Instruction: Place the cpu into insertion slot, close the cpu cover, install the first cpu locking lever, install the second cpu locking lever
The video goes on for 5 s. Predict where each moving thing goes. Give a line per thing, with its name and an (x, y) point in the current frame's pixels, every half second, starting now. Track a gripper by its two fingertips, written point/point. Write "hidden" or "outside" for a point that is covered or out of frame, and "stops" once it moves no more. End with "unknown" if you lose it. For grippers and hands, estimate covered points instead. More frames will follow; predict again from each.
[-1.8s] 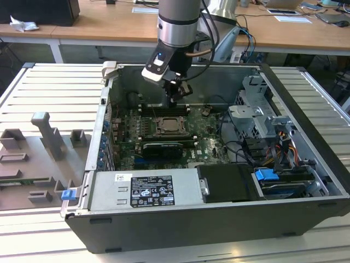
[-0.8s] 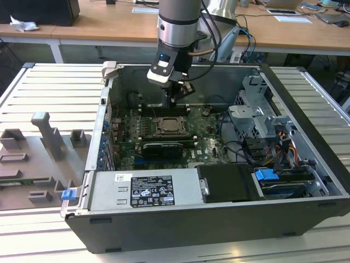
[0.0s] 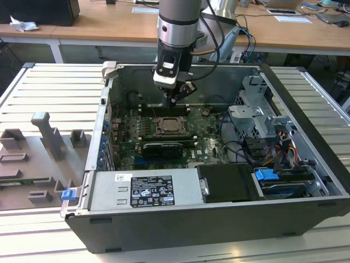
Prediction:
gripper: (171, 109)/(171, 109) (171, 110)/(171, 109) (171, 110)/(171, 110) (171, 110)/(171, 110) (171, 111)/(170, 110) (171, 111)/(171, 111) (171, 111)/(171, 111) (171, 111)/(171, 111) (170, 112)/(169, 112) (158, 112)/(158, 112) (150, 112)/(150, 112)

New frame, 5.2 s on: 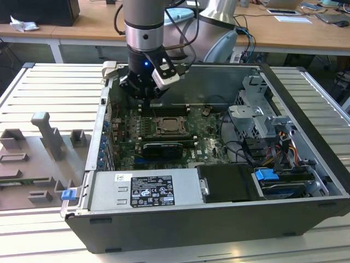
first metal cpu locking lever: (154, 112) (154, 112) (154, 112) (154, 112) (156, 112) (164, 113) (167, 113) stops
gripper: (148, 111)/(148, 111) (147, 109)/(146, 109) (146, 107)/(146, 107) (148, 107)/(148, 107) (151, 107)/(151, 107) (156, 107)/(156, 107) (157, 106)/(157, 106) (162, 108)/(162, 108) (165, 109)/(165, 109) (168, 110)/(167, 110) (169, 110)/(169, 110)

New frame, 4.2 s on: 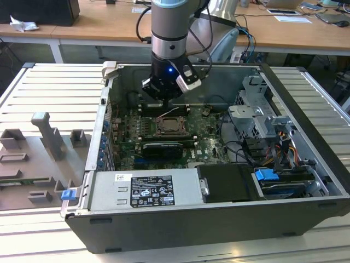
gripper: (165, 110)/(165, 110) (168, 110)/(168, 110) (170, 110)/(170, 110) (171, 110)/(170, 110) (171, 111)/(171, 111) (173, 112)/(173, 112) (174, 113)/(174, 113) stops

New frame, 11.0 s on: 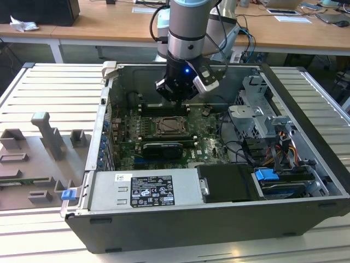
second metal cpu locking lever: (169, 128) (169, 128) (169, 128) (169, 128) (169, 130) (169, 131) (169, 132) (169, 133) stops
gripper: (178, 111)/(178, 111) (178, 118)/(178, 118) (178, 123)/(178, 123) (178, 128)/(177, 128) (168, 130)/(168, 130) (165, 133)/(164, 133) (162, 133)/(161, 133) (160, 134)/(160, 134) (158, 135)/(158, 135) stops

